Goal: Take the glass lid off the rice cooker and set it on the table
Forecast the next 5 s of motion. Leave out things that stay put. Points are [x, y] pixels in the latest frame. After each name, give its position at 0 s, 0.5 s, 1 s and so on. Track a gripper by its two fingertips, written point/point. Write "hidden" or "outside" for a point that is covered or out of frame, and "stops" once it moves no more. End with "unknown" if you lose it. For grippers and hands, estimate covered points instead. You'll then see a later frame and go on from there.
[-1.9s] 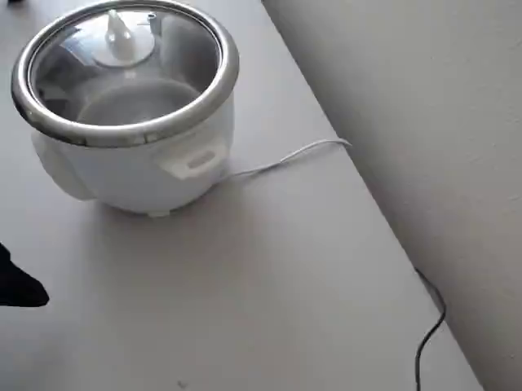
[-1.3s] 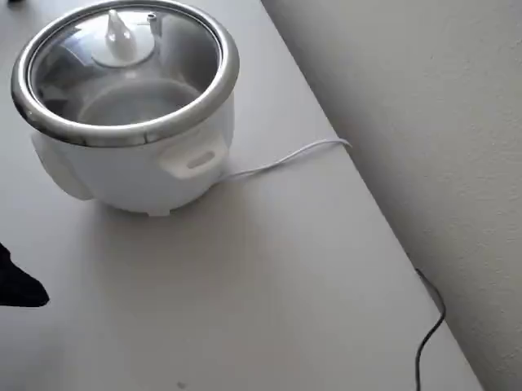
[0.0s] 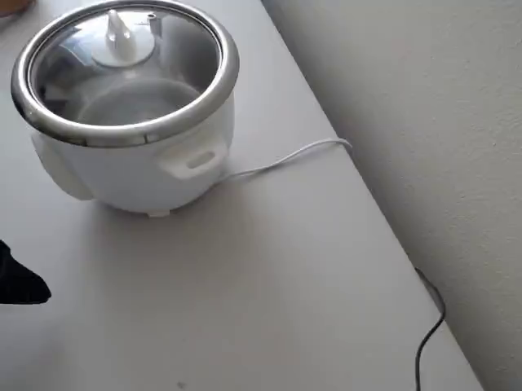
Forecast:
glass lid with white knob: [125, 62] [125, 62] [125, 62] [125, 62] [125, 62] [125, 62] [125, 62] [125, 62] [126, 62] [127, 63] [108, 76]
black robot gripper: [50, 294]/[46, 301] [40, 253]/[33, 264] [30, 213]/[20, 227] [20, 172]/[7, 190] [55, 113]/[39, 134] [89, 54]/[71, 78] [112, 29]/[92, 54] [125, 29]/[105, 51] [128, 32]/[111, 46] [130, 34]/[116, 41] [112, 27]/[95, 37]

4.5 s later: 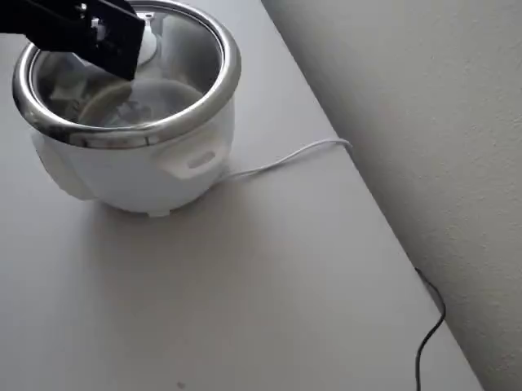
glass lid with white knob: [127, 63] [108, 76] [88, 90] [69, 103] [72, 241] [91, 349] [119, 370] [146, 345] [166, 335] [175, 341] [188, 332]
black robot gripper: [130, 34]/[116, 41] [112, 27]/[95, 37] [94, 20]/[74, 34] [76, 12]/[54, 31] [89, 179]/[63, 188] [107, 314]/[79, 317] [135, 345]/[108, 348] [165, 322]/[144, 325] [183, 309]/[166, 314] [174, 299]/[162, 306] [135, 241]/[130, 249]

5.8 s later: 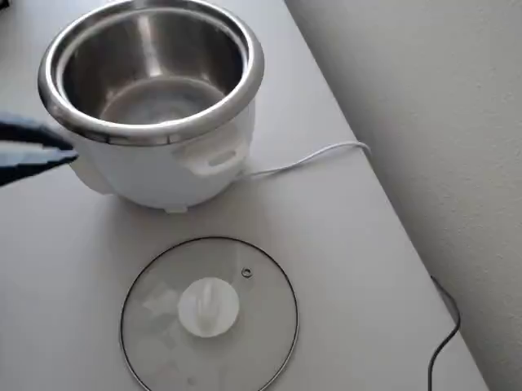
black robot gripper: [73, 147]/[78, 156] [87, 234]/[85, 240] [88, 254]/[85, 259] [87, 257]/[83, 262] stops

